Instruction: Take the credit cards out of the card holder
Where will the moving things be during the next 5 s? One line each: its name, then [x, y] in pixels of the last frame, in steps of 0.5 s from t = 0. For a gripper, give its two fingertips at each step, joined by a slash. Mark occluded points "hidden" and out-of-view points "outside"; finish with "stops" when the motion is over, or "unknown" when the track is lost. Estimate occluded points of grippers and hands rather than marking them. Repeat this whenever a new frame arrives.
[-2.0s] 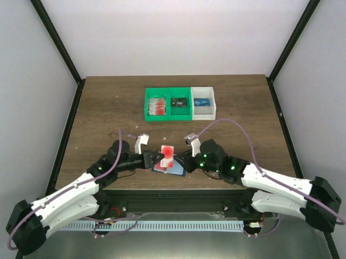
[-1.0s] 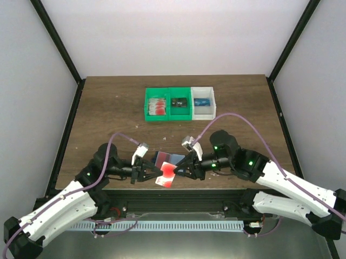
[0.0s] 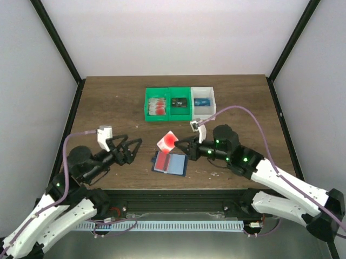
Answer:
white card with red circles: [168, 142] [161, 119] [158, 110] stops
robot's left gripper: [129, 136]/[142, 140] [113, 136]/[128, 139] [109, 137]/[124, 141] [108, 138]/[122, 141] [107, 138]/[121, 141] [120, 138]/[136, 139] [141, 148]/[155, 148] [151, 161]/[161, 159] [154, 162]/[163, 160] [153, 164]/[163, 161] [154, 165]/[164, 162]
robot's right gripper: [175, 143]/[175, 143] [166, 120]/[166, 120] [158, 103]/[159, 103] [159, 103]/[160, 104] [157, 102]/[160, 104] [162, 104]/[167, 105] [176, 142]/[180, 142] [174, 158]/[179, 158] [176, 164]/[181, 164] stops

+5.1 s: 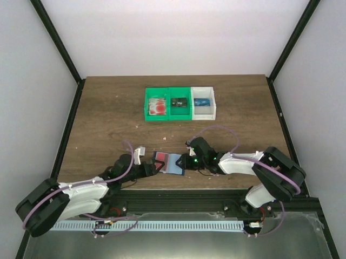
robot's left gripper: [154, 166]/[164, 163] [156, 166]/[166, 163] [159, 164]/[168, 161] [163, 164]/[172, 162] [165, 162]/[170, 161] [167, 164]/[168, 164] [166, 165]/[169, 164] [164, 165]/[167, 164] [166, 165]/[167, 165] stops
robot's right gripper: [176, 163]/[180, 164] [176, 164]/[180, 164] [176, 164]/[180, 164] [177, 164]/[180, 164] [175, 163]/[178, 164] [173, 164]/[176, 165] [172, 163]/[175, 163] [168, 160]/[172, 160] [167, 159]/[172, 160] [170, 159]/[173, 159] [171, 160]/[174, 160]

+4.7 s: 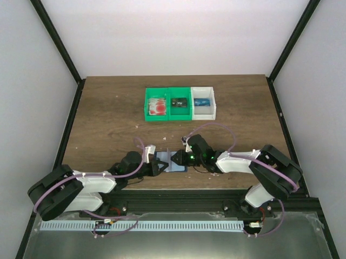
robot's left gripper: [168, 164]/[168, 164] [169, 165]/[169, 165] [169, 165]/[170, 164] [169, 164]/[170, 164] [168, 164]/[169, 164] [160, 162]/[164, 162] [163, 159]/[167, 159] [169, 160]/[173, 160] stops
robot's right gripper: [171, 159]/[173, 159] [171, 160]/[174, 160] [169, 158]/[175, 158] [169, 159]/[175, 160] [170, 158]/[176, 159] [179, 158]/[185, 158] [181, 156]/[183, 156] [182, 161]/[183, 161] stops

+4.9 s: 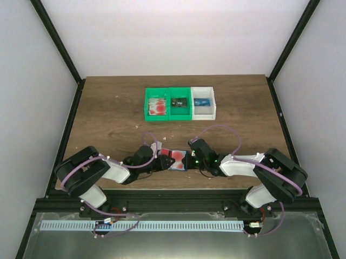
blue card holder: [172, 160] [173, 161] [172, 160] [173, 162] [174, 165] [175, 167] stops
white card with red circles: [177, 160] [177, 160] [172, 159] [174, 161] [176, 163] stops
robot's left gripper: [171, 161]/[175, 160] [174, 163]/[174, 163] [170, 161]/[170, 161] [169, 163]/[169, 163] [174, 164]/[174, 164] [172, 167]/[172, 167] stops

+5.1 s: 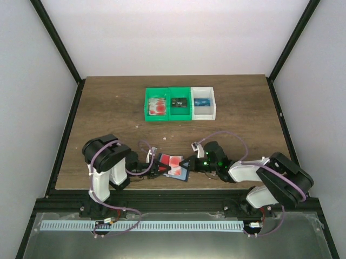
blue card holder: [173, 167] [173, 167] [173, 167] [173, 168] [173, 168] [173, 166] [172, 163] [171, 160] stops
white card with red circles: [175, 166] [175, 165] [175, 166] [175, 167] [175, 168] [172, 163] [168, 155] [164, 147] [167, 157] [170, 169] [169, 169]
robot's left gripper: [170, 167]/[170, 167] [169, 168]/[169, 168] [168, 169]/[168, 169] [167, 169]/[168, 167] [168, 169]/[169, 167] [170, 165]/[170, 165] [162, 158]/[162, 158] [157, 145]/[157, 145] [162, 160]/[162, 160] [164, 169]/[164, 169] [164, 169]/[164, 169]
robot's right gripper: [180, 164]/[180, 164] [179, 164]/[179, 164] [181, 163]/[181, 163] [180, 166]/[181, 166] [182, 167]/[182, 167] [181, 166]/[181, 166] [179, 159]/[179, 159] [179, 150]/[186, 149] [180, 150]/[185, 143] [179, 161]/[180, 156] [176, 166]/[176, 163]

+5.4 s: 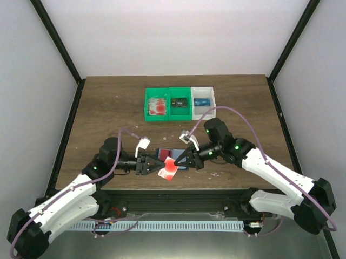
white card with red circles: [169, 169] [163, 143] [157, 112] [156, 104] [157, 106] [158, 109] stops
robot's left gripper: [164, 163]/[165, 166] [131, 130]/[144, 135] [113, 131]/[130, 134] [114, 131]/[131, 134] [113, 131]/[130, 134] [115, 131]/[132, 134] [125, 134]/[142, 136] [150, 149]/[152, 150] [160, 159]/[160, 159] [161, 161]/[161, 161] [159, 162]/[159, 162]
robot's right gripper: [175, 164]/[175, 164] [169, 142]/[169, 142] [161, 107]/[161, 107] [161, 100]/[161, 100] [157, 99]/[158, 99] [157, 99]/[162, 101] [159, 90]/[168, 92] [174, 129]/[180, 129] [174, 153]/[179, 154] [169, 158]/[175, 158] [168, 160]/[173, 161]

